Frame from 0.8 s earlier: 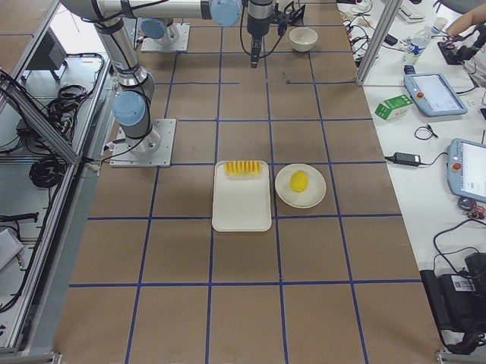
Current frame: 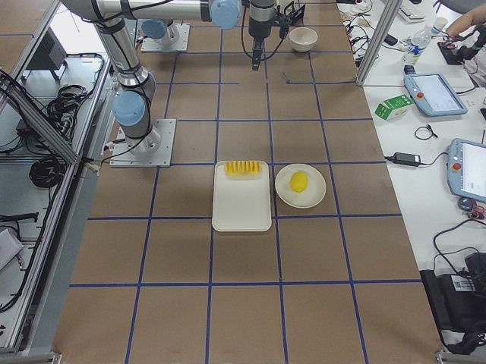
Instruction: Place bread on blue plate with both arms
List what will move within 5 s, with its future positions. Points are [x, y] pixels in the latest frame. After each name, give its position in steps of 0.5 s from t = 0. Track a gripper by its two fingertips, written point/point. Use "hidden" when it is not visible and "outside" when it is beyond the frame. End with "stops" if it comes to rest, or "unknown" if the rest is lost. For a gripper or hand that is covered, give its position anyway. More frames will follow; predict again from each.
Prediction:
yellow ridged bread: [243, 168] [243, 168] [243, 168] [243, 168] [243, 168] [243, 168] [243, 168] [247, 163] [252, 159] [262, 125] [269, 94]
blue plate: hidden hidden [257, 2] [257, 2] [257, 2] [257, 2] [257, 0] [251, 0] [244, 1] hidden hidden
right gripper: [255, 71]/[255, 67] [261, 99]/[261, 95] [264, 126]/[264, 121] [262, 151]/[263, 146] [258, 167]/[258, 161] [252, 179]/[253, 171] [251, 175]/[252, 167] [256, 169]/[257, 162] [262, 162]/[263, 156] [273, 128]/[273, 123] [278, 96]/[279, 91]

